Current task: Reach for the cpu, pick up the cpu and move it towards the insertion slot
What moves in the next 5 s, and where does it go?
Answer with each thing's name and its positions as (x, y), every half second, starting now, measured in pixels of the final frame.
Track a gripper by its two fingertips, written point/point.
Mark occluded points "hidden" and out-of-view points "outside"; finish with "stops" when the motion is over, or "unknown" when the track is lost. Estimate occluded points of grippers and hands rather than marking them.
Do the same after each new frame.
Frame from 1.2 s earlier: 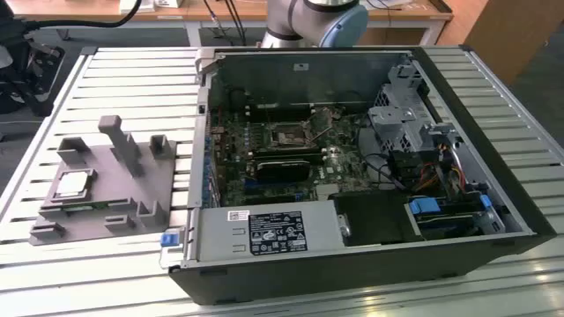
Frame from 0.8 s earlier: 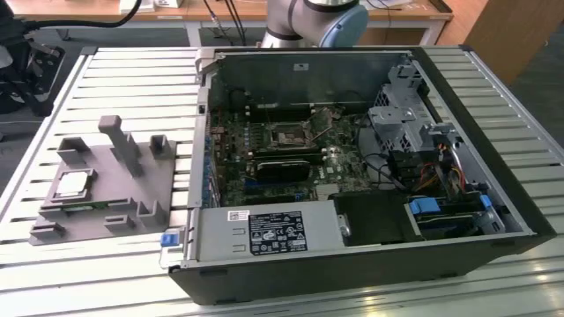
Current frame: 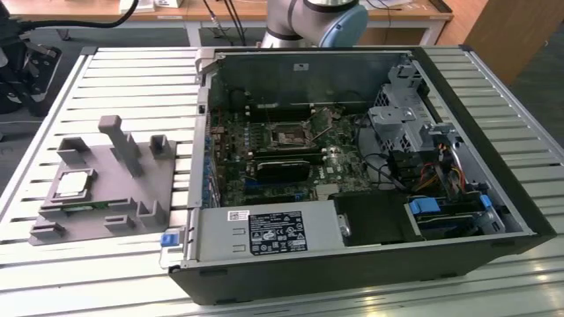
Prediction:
gripper: (46, 109)/(46, 109) (42, 110)/(41, 110) (33, 111)/(32, 111) (26, 113)/(25, 113) (33, 118)/(22, 118) (43, 121)/(14, 123) (49, 125)/(7, 127) (53, 128)/(8, 131) (55, 132)/(10, 135) (58, 136)/(13, 138) (61, 140)/(17, 142)

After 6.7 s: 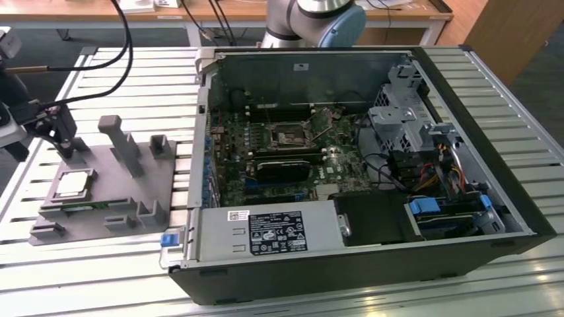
gripper: (71, 152)/(29, 155) (72, 154)/(31, 156) (72, 154)/(31, 156) (72, 154)/(32, 157) (73, 155)/(33, 158) (74, 156)/(33, 158) (74, 156)/(34, 159) (75, 157)/(34, 160) (79, 159)/(34, 162) (81, 162)/(37, 165) (82, 163)/(38, 166)

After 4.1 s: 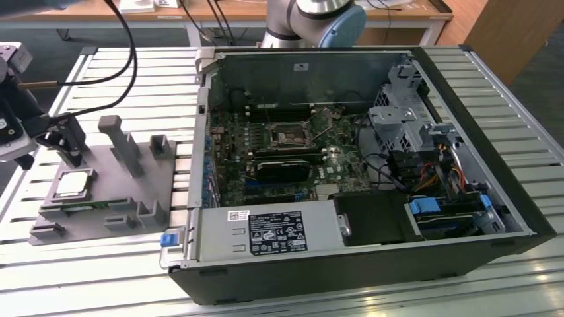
gripper: (79, 160)/(35, 163) (81, 162)/(37, 165) (82, 163)/(38, 166) (83, 165)/(40, 167) (84, 166)/(41, 169) (86, 168)/(43, 171) (88, 170)/(46, 173) (91, 172)/(49, 176) (92, 174)/(51, 178) stops

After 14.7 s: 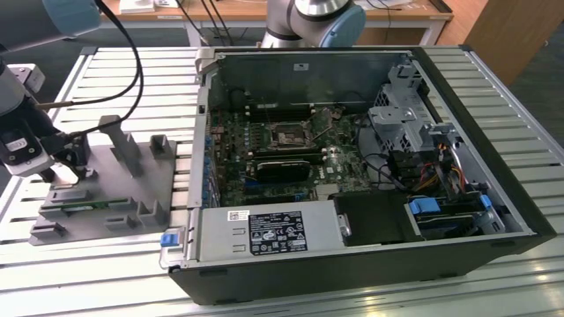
gripper: (84, 174)/(57, 176) (84, 172)/(56, 175) (83, 171)/(55, 174) (82, 170)/(54, 172) (82, 169)/(54, 172) (82, 168)/(53, 171) (81, 168)/(53, 170) (81, 167)/(53, 170) stops

